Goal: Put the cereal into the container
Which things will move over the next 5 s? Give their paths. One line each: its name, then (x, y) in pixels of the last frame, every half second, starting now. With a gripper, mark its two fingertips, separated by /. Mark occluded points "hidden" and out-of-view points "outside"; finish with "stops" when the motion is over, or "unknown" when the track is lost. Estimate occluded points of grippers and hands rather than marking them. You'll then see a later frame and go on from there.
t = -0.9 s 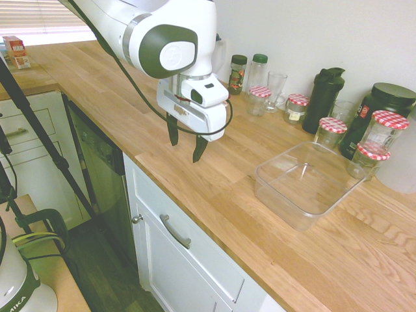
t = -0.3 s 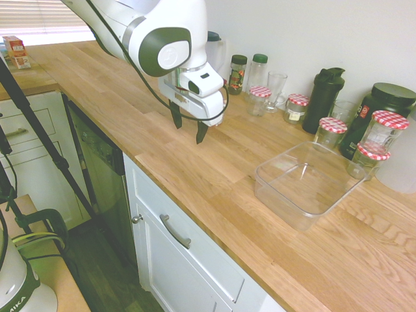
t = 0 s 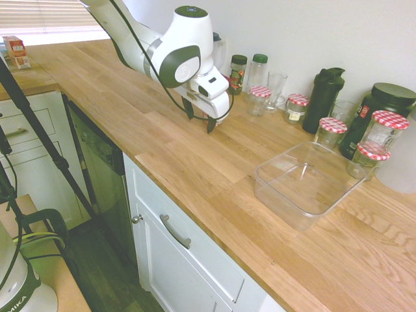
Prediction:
small red and white cereal cup: (214, 111) (214, 110) (216, 110) (218, 109) (218, 107) (221, 102) (230, 89) (254, 93) (291, 135) (301, 155) (301, 166)
gripper: (209, 131)/(191, 117) (220, 116)/(202, 106) (223, 116)/(205, 107) (226, 115)/(208, 106) (226, 113)/(207, 105) (224, 112)/(210, 106) (233, 95)/(219, 89) (262, 101)/(245, 92) (304, 146)/(286, 132) (314, 181)/(296, 165) (308, 187)/(291, 172)

